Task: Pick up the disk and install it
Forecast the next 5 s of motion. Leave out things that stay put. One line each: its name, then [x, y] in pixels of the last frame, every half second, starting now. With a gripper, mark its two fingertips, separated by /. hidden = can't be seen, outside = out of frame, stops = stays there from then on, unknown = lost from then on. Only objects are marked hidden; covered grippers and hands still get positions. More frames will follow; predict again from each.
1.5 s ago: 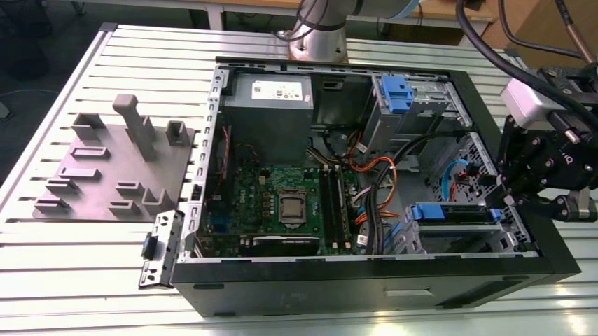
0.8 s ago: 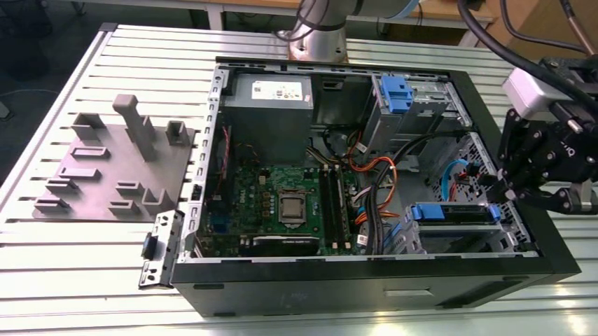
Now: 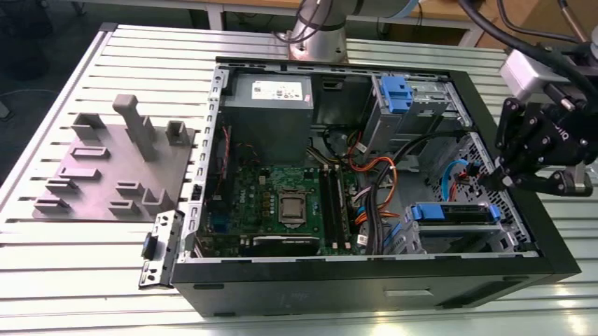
gripper: [494, 187]/[494, 187] [492, 184]/[493, 184] [490, 178]/[490, 179] [488, 174]/[488, 174] [488, 174]/[488, 174] [488, 172]/[490, 176] [484, 167]/[490, 178] [482, 168]/[489, 181] [481, 171]/[488, 184] [484, 177]/[487, 181] [484, 178]/[487, 182]

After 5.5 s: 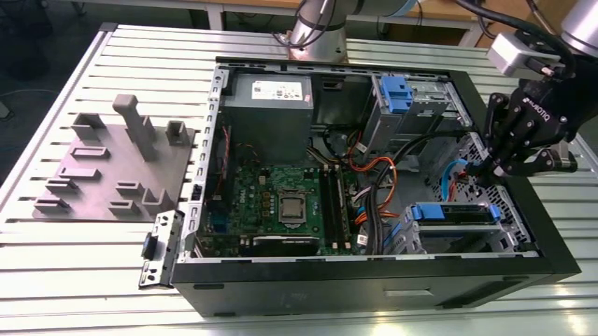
gripper: [484, 178]/[486, 182] [482, 175]/[487, 183] [483, 174]/[488, 183] [483, 175]/[488, 183] [484, 178]/[486, 182] [482, 178]/[484, 182] [479, 181]/[481, 185] [481, 186]/[483, 190] [483, 192]/[485, 196] stops

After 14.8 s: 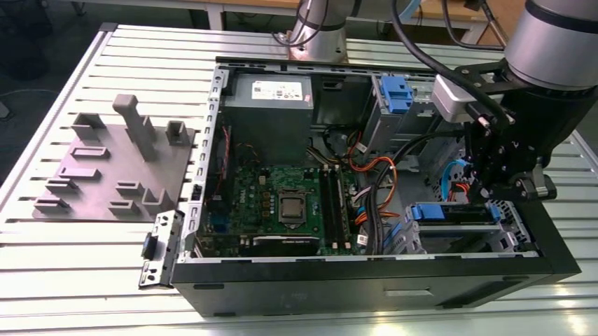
gripper: [477, 200]/[478, 200] [477, 200]/[478, 200] [480, 197]/[480, 198] [486, 192]/[486, 192] [486, 191]/[487, 191] [482, 191]/[482, 191] [481, 188]/[482, 189] [484, 182]/[485, 183] [483, 179]/[483, 179] [480, 176]/[480, 176] [477, 171]/[477, 171]

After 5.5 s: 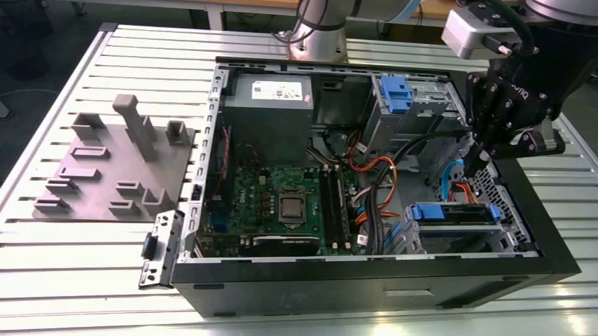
gripper: [474, 166]/[474, 167] [473, 166]/[474, 166] [471, 165]/[473, 167] [469, 165]/[472, 170] [467, 167]/[470, 172] [465, 171]/[467, 175] [462, 173]/[465, 178] stops

